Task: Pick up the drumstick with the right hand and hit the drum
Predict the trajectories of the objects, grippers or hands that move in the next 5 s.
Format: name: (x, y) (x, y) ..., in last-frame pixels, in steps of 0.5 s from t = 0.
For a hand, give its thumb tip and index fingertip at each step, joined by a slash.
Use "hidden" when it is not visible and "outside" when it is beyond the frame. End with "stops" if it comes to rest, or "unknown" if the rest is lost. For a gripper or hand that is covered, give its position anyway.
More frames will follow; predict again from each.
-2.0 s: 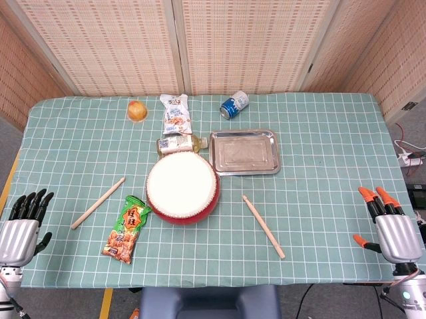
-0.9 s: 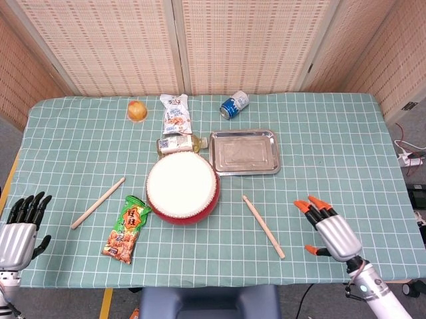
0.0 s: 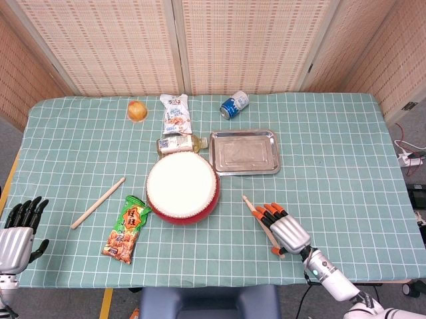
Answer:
wooden drumstick: (264, 227) (268, 219) (271, 217) (271, 217) (272, 215) (265, 208) (272, 196) (274, 188) (278, 188) (283, 191) (284, 194)
right robot hand: (272, 249)/(253, 212) (288, 233)/(274, 193) (282, 224)/(270, 189) (256, 223)/(251, 212) (254, 221)/(252, 213) (252, 212)/(250, 207) (270, 193)/(264, 183) (277, 181)/(267, 171) (278, 183)/(265, 171) (276, 194)/(263, 183) (269, 208)/(258, 195)

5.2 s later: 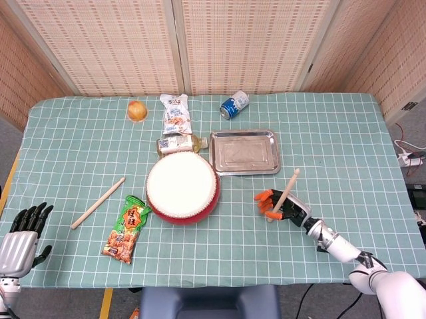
wooden drumstick: (284, 195) (279, 197) (277, 197) (278, 192) (267, 180) (248, 165) (232, 164) (228, 165) stops
right robot hand: (266, 213)/(255, 198) (260, 214)/(260, 208) (257, 211)/(271, 211) (259, 204)/(275, 206) (254, 189)/(268, 192) (243, 172)/(252, 175) (229, 169)/(237, 173) stops

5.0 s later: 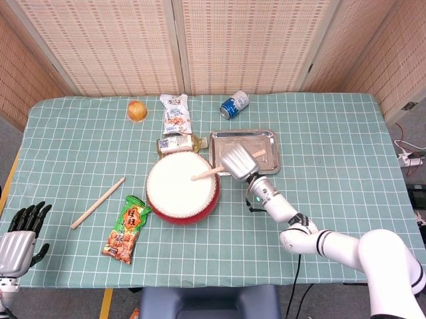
wooden drumstick: (228, 166) (226, 159) (230, 167) (227, 162) (229, 160) (232, 164) (231, 161) (229, 162) (228, 159) (230, 163) (250, 152)
right robot hand: (228, 169)/(234, 171) (221, 163)/(231, 167) (228, 170)/(235, 172) (223, 166)/(231, 169) (225, 164)/(233, 167) (229, 167)/(237, 170) (227, 165)/(235, 168) (226, 166)/(234, 169) (225, 164)/(233, 167) (228, 166)/(236, 169) (246, 156)/(254, 160)

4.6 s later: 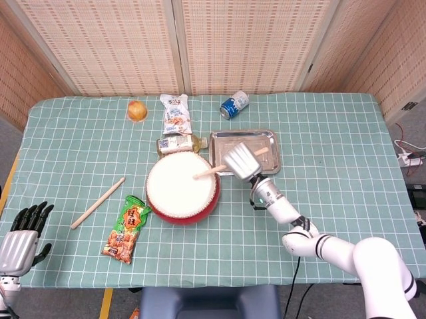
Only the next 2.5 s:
wooden drumstick: (231, 164) (254, 150) (253, 152) (251, 156) stops
right robot hand: (229, 167)/(236, 169) (249, 154)/(257, 158) (250, 158)/(256, 156) (247, 160)/(247, 139) (252, 160)/(247, 135) (299, 184)/(297, 153)

